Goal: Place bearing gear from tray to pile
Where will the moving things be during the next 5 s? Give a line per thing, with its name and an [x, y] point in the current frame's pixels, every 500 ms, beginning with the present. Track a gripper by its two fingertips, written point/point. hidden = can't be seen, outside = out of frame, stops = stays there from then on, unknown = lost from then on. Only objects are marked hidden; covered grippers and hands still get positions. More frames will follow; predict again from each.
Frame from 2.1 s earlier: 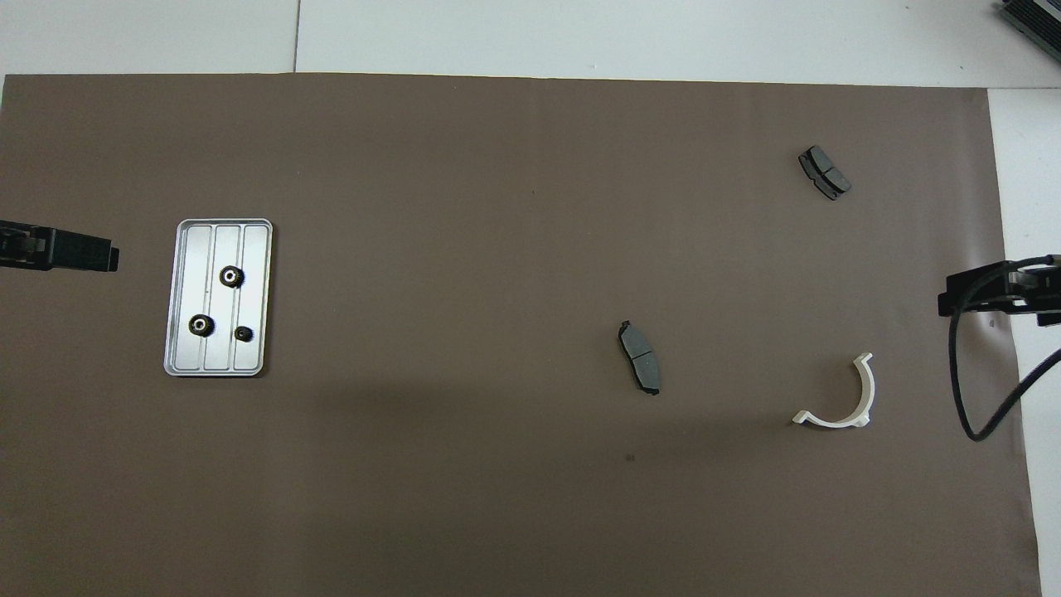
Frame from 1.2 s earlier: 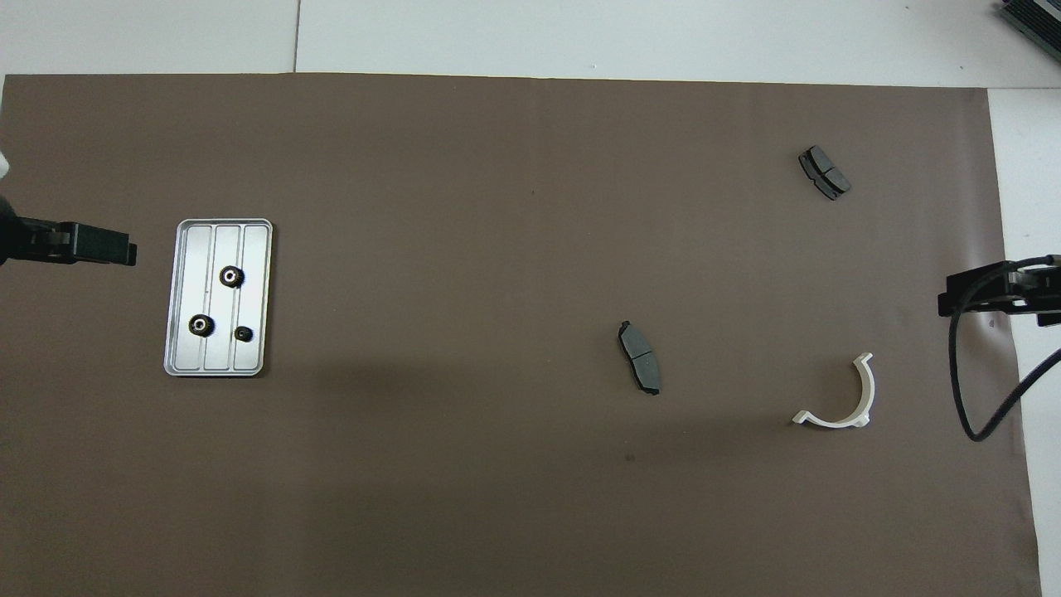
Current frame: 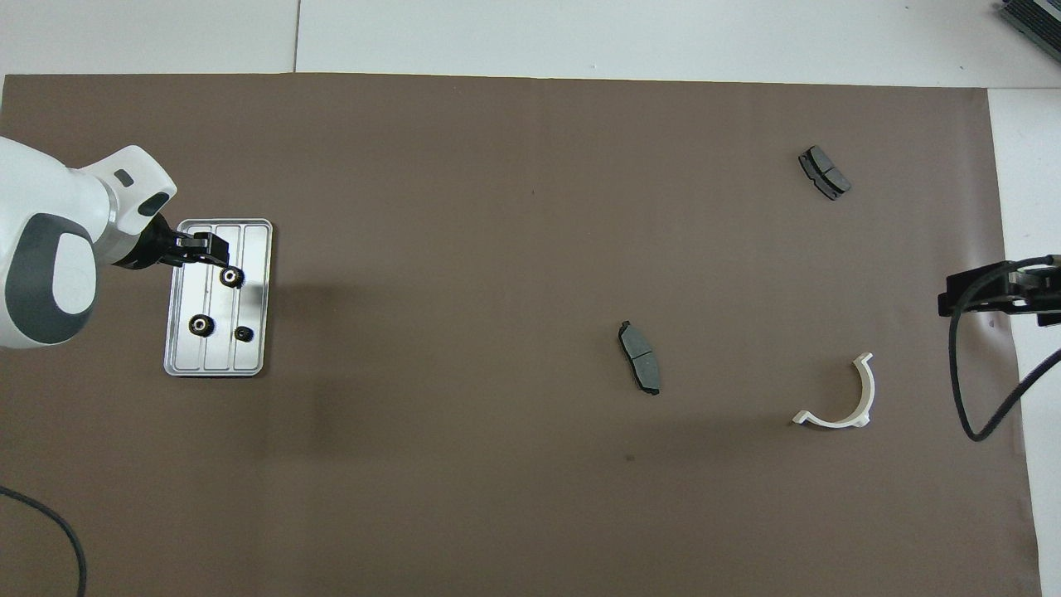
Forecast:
black bearing gear with silver centre: [232, 277] [232, 277] [232, 277] [232, 277] [232, 277] [244, 269] [269, 251] [370, 275] [484, 318] hidden [487, 307]
robot's left gripper: [229, 255]/[190, 255] [241, 263]/[207, 263] [239, 262]/[206, 263] [243, 266]/[210, 267] [239, 267]/[214, 268] [235, 262]/[213, 263] [288, 238]/[265, 243] [429, 270]/[407, 279] [494, 302]/[469, 313] [428, 261]/[397, 275] [239, 236]/[204, 242]
robot's right gripper: [1042, 313]/[949, 304] [1042, 313]/[949, 304] [1042, 313]/[949, 304] [1042, 313]/[949, 304] [1042, 313]/[949, 304] [1042, 313]/[949, 304] [1042, 313]/[949, 304] [1042, 313]/[949, 304] [1042, 313]/[949, 304] [1042, 313]/[949, 304] [944, 281]/[855, 284]

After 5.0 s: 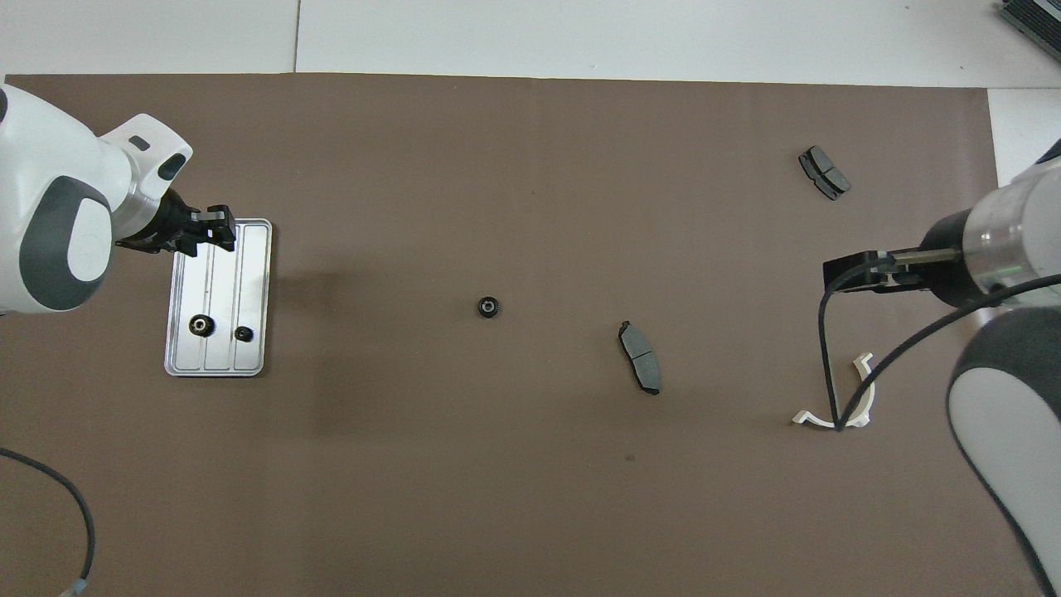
black bearing gear with silver centre: [201, 325] [201, 325] [201, 325] [201, 325] [201, 325] [201, 325] [201, 323] [204, 306] [250, 280] [297, 275] [364, 285]
robot's left gripper: [230, 238]/[195, 244] [206, 294]/[171, 298] [196, 313]/[161, 319] [203, 312]/[168, 321] [208, 317]/[174, 325] [212, 323]/[180, 331] [209, 324]/[187, 329] [204, 305]/[182, 310] [254, 270]/[231, 277] [304, 273]/[282, 282] [413, 298]/[391, 307]
robot's right gripper: [930, 279]/[842, 282] [705, 263]/[632, 262] [581, 280]/[517, 277] [530, 283]/[472, 282] [511, 289]/[468, 290] [512, 293]/[471, 295] [506, 304]/[468, 307] [506, 301]/[474, 304] [501, 302]/[480, 304] [555, 262]/[533, 263] [712, 215]/[688, 216]

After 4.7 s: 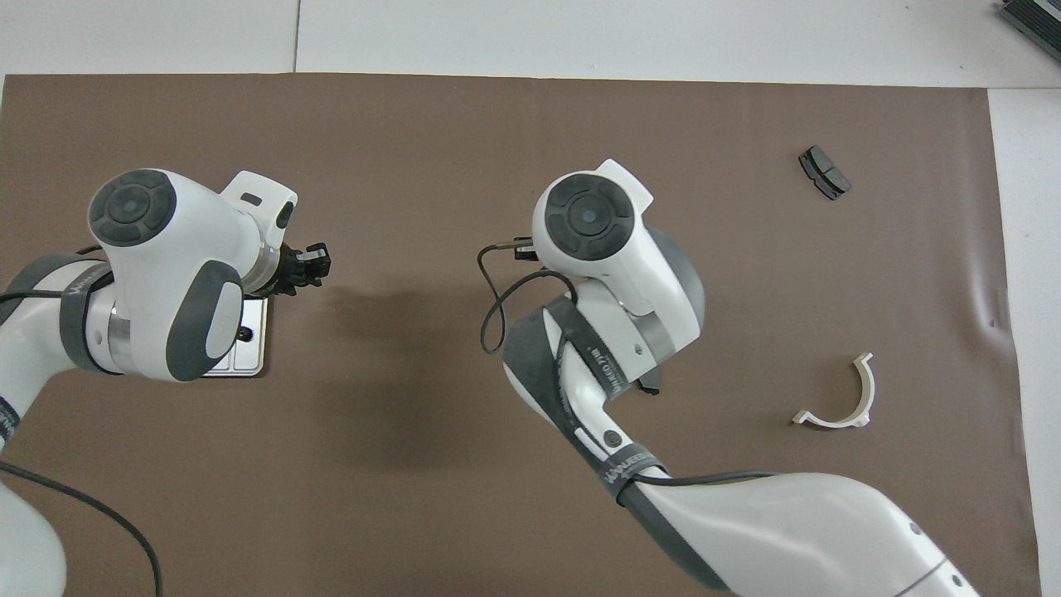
black bearing gear with silver centre: [312, 275] [393, 290] hidden hidden hidden [517, 333] [517, 333] [517, 333] hidden hidden hidden
robot's left gripper: [331, 277]/[309, 286] [454, 315]/[432, 323] [512, 335]/[490, 341] [537, 324]/[492, 337] [493, 294]/[440, 314] [329, 263]/[272, 273] [235, 278]/[182, 279] [240, 303]/[200, 303] [243, 310]/[208, 311] [245, 314]/[213, 315] [245, 317]/[217, 318]
robot's right gripper: [618, 235]/[595, 236] [752, 213]/[729, 215] [800, 214]/[778, 215] [778, 234]/[758, 236] [789, 228]/[750, 231] [742, 229]/[682, 230] [621, 273]/[559, 275] [549, 312]/[495, 314] [535, 324]/[494, 327] [537, 329]/[501, 332] [529, 328]/[508, 330]

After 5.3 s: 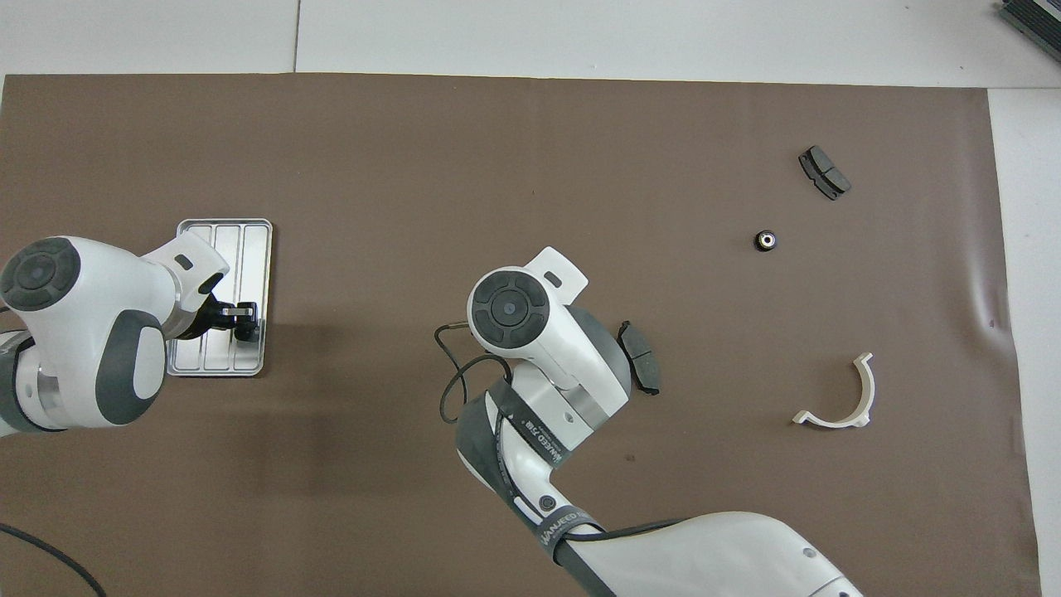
small black bearing gear: [244, 333] [244, 333] [244, 333] [244, 333] [244, 327] [261, 317] [360, 297] [454, 320] hidden hidden [527, 345]
robot's left gripper: [248, 316]/[221, 318] [249, 318]/[226, 320] [248, 320]/[228, 321] [248, 323]/[229, 324] [246, 323]/[231, 324] [239, 302]/[224, 303] [335, 286]/[319, 291] [476, 328]/[461, 336] [536, 324]/[521, 332] [546, 304]/[519, 321] [467, 257]/[441, 278]
robot's right gripper: [544, 317]/[522, 318] [694, 276]/[669, 277] [786, 294]/[763, 297] [809, 318]/[788, 322] [824, 320]/[781, 327] [836, 308]/[778, 317] [862, 271]/[798, 278] [851, 264]/[782, 268] [782, 272]/[715, 273] [782, 271]/[716, 271] [700, 280]/[635, 278]

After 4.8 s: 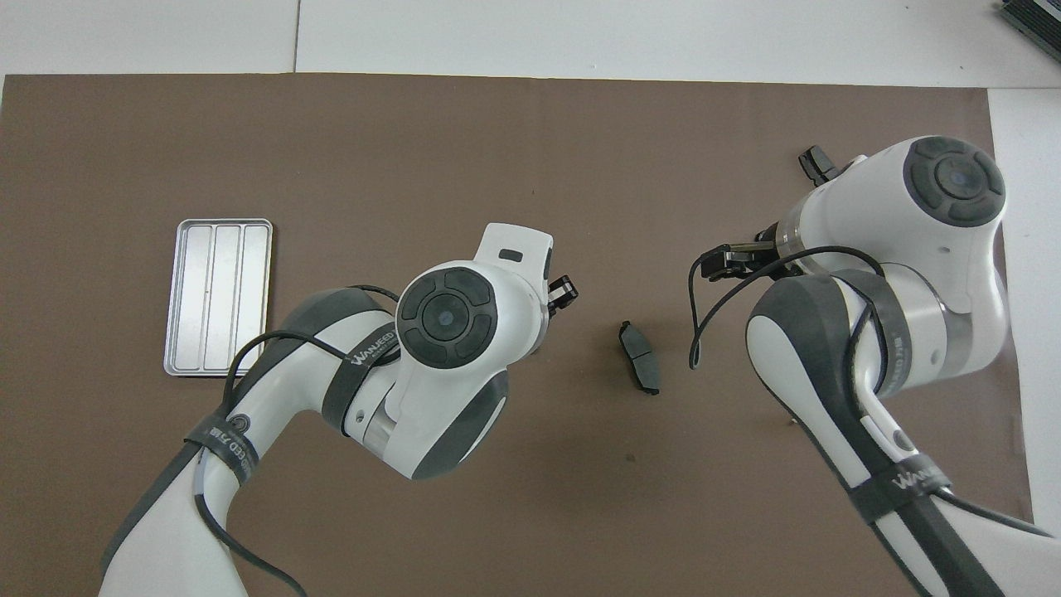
small black bearing gear: hidden [527, 345] hidden hidden hidden hidden hidden hidden hidden hidden [733, 313]
robot's left gripper: [533, 292]/[506, 310] [368, 233]/[336, 253] [210, 226]/[164, 241] [169, 232]/[92, 248] [173, 223]/[81, 227] [168, 219]/[78, 215] [155, 223]/[63, 218] [148, 234]/[56, 228] stops
robot's right gripper: [763, 271]/[697, 270] [639, 290]/[577, 285] [548, 332]/[508, 332] [543, 341]/[507, 341] [538, 342]/[513, 343] [534, 341]/[519, 341] [606, 306]/[591, 305] [733, 281]/[718, 282] [743, 304]/[729, 305] [760, 305]/[726, 306] [797, 276]/[737, 275]

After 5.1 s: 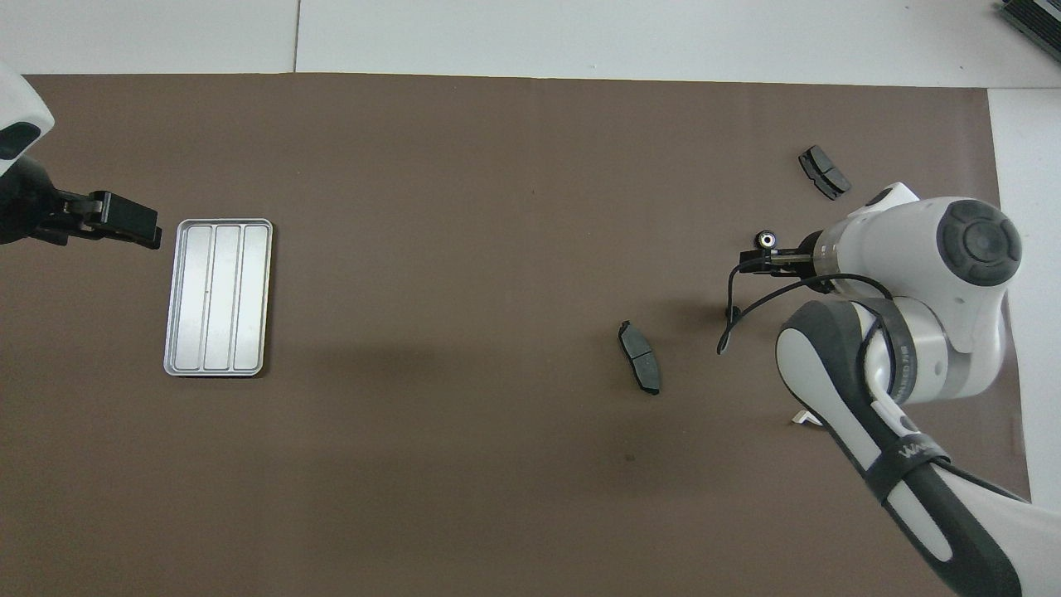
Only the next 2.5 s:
robot's right gripper: [814, 264]/[753, 262] [913, 244]/[840, 234] [1034, 261]/[947, 248] outside/[973, 272] outside/[975, 278] [1059, 287]/[963, 282]

